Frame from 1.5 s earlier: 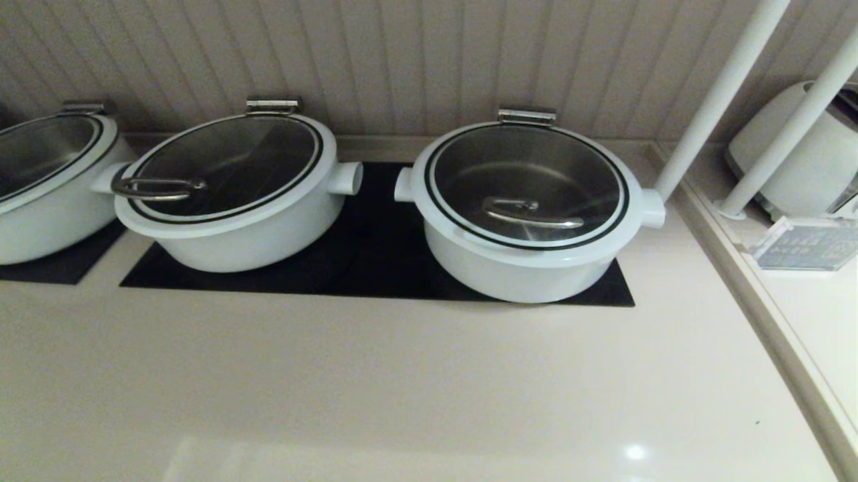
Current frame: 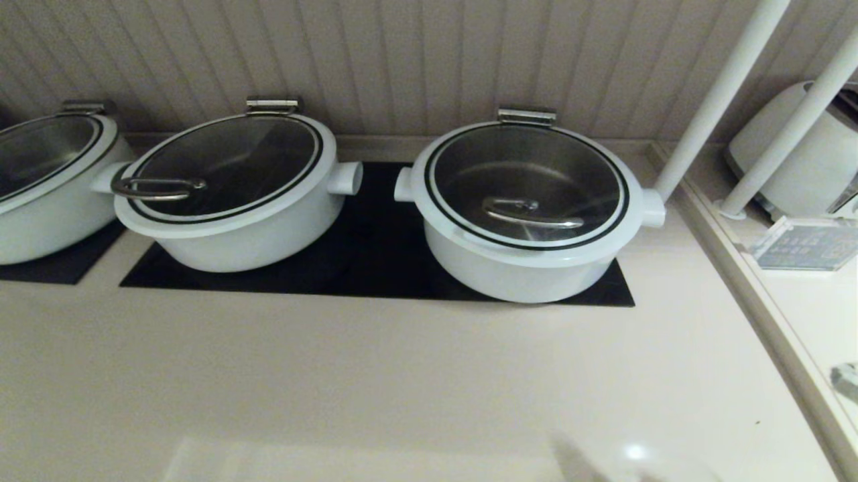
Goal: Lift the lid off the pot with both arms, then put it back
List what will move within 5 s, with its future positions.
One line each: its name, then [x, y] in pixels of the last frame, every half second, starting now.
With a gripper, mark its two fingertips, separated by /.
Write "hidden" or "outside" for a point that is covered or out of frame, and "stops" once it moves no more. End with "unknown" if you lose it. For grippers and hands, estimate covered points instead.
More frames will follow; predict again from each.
robot's right gripper: [819, 367]/[819, 364] [654, 288]/[655, 286] [583, 245]/[585, 243] [548, 220]/[550, 219] [538, 218]/[539, 217] [545, 179]/[547, 178] [550, 154]/[552, 153] [515, 210]/[517, 209] [515, 243]/[517, 242] [521, 215]/[523, 214] [522, 182]/[525, 181]

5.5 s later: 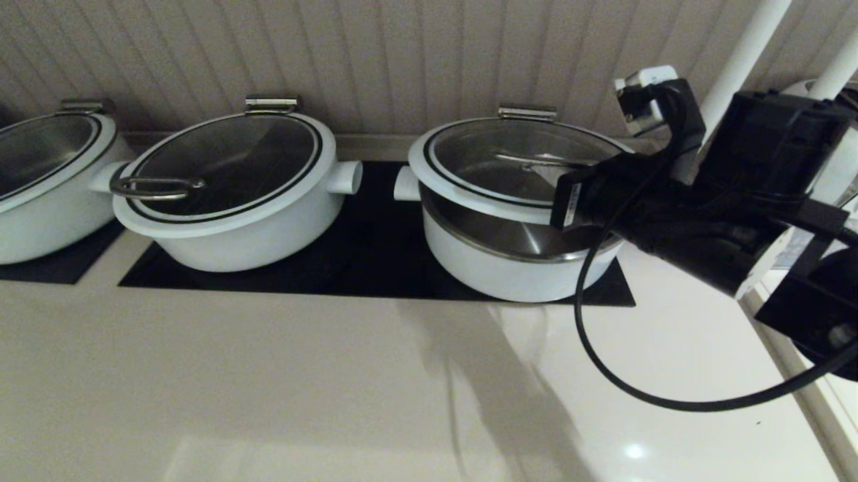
glass pot lid with white rim and metal handle: [526, 169] [526, 164] [525, 160] [524, 156] stops
robot's left gripper: outside outside [57, 322]/[61, 324] [173, 244]/[175, 245] [322, 222]/[324, 223] [398, 219]/[401, 220] [443, 200]/[445, 201] [454, 187]/[456, 187] [459, 185]/[461, 185] [463, 179]/[465, 179] [467, 163]/[470, 164]
robot's right gripper: [529, 162]/[532, 161] [531, 158]/[534, 157] [528, 143]/[531, 143] [527, 130]/[529, 129] [521, 129]/[523, 128] [514, 129]/[517, 128] [516, 126]/[518, 126] [518, 122]/[520, 121] [522, 134]/[525, 133] [554, 151]/[556, 150] [637, 192]/[640, 191]

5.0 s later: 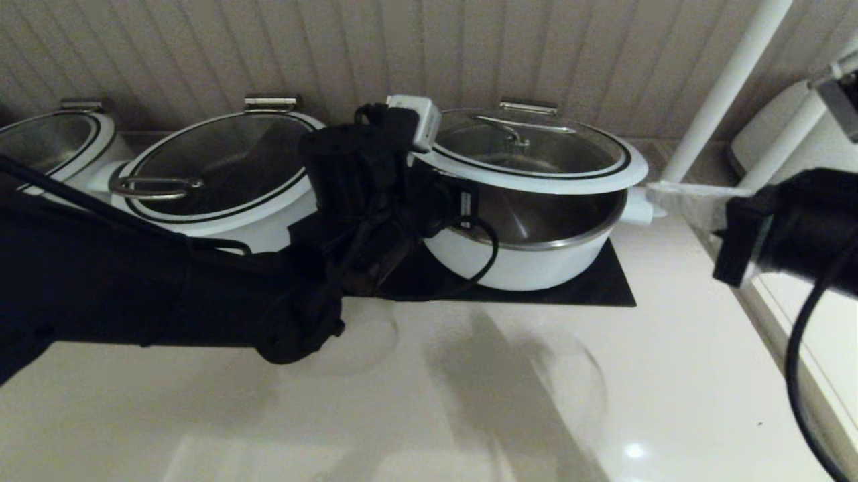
glass pot lid with white rim and metal handle: [524, 151] [524, 151] [524, 151] [524, 151] [524, 151] [524, 150] [526, 145] [529, 130] [532, 117] stops
robot's left gripper: [467, 163]/[470, 164] [467, 164]/[470, 164] [467, 165]/[470, 165] [467, 165]/[469, 165] [467, 165]/[469, 165] [467, 166]/[469, 167] [468, 170]/[470, 171] [466, 193]/[468, 193] [477, 198]/[480, 199] [407, 244]/[409, 246] [233, 309]/[236, 310]
robot's right gripper: [637, 192]/[640, 191] [676, 273]/[678, 271] [645, 323]/[648, 321] [588, 260]/[591, 259] [586, 237]/[589, 236] [585, 196]/[587, 195] [578, 173]/[581, 172] [580, 158]/[583, 158] [586, 136]/[589, 135] stops

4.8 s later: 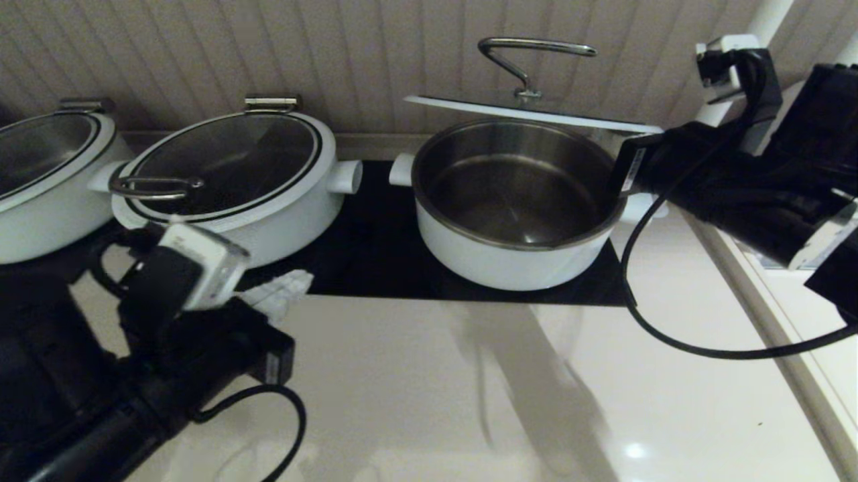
glass pot lid with white rim and metal handle: [534, 112] [534, 112] [534, 107] [535, 101] [535, 99] [535, 98] [535, 95] [537, 88] stops
robot's left gripper: [307, 277]/[309, 278] [140, 381]/[144, 381] [111, 481]/outside outside outside outside outside outside stops
robot's right gripper: [589, 130]/[592, 130] [589, 130]/[592, 130] [589, 124]/[592, 124] [592, 115]/[595, 114] [594, 113]/[596, 113] [594, 112]/[597, 112] [596, 109]/[599, 109] [603, 98]/[606, 97] [615, 89]/[618, 88] [632, 102]/[634, 101] [633, 110]/[636, 110]

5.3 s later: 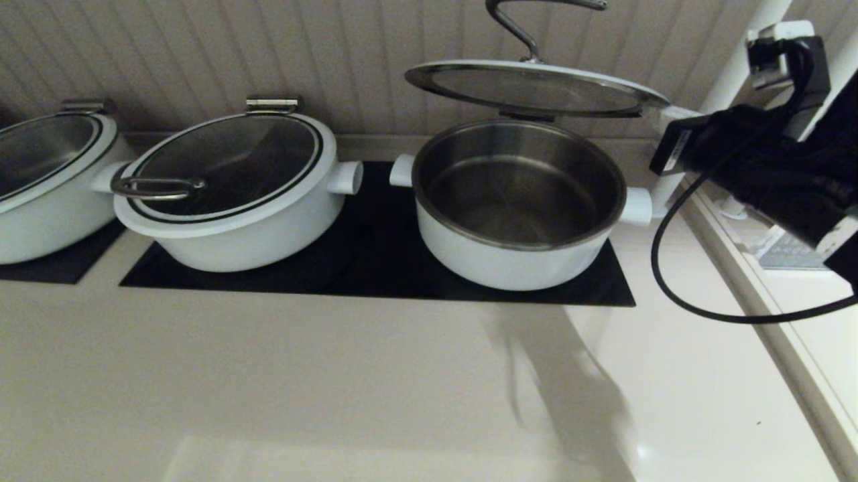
glass pot lid with white rim and metal handle: [538, 87] [544, 61] [546, 50] [548, 41] [550, 32] [553, 21] stops
robot's right gripper: [639, 110]/[641, 109] [649, 80]/[652, 79] [652, 48]/[655, 48] [657, 36]/[660, 36] [653, 50]/[655, 50] [659, 33]/[661, 33] [659, 27]/[662, 27] [655, 73]/[657, 72] [686, 80]/[689, 80] [780, 16]/[783, 15] outside

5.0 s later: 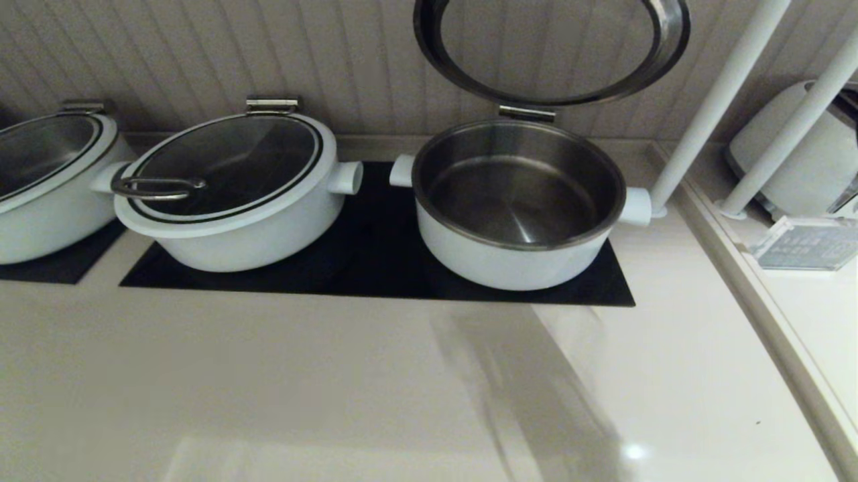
glass pot lid with white rim and metal handle: [552, 23] [552, 23] [552, 23] [551, 30] [546, 51] [541, 73] [534, 102] [532, 107] [528, 127] [522, 145] [516, 165]
robot's right gripper: outside outside outside outside [652, 48]/[654, 47] [652, 68]/[654, 66] [650, 97]/[652, 95] [644, 108]/[646, 107] [633, 128]/[635, 127] [625, 149]/[626, 147] [595, 175]/[596, 173]

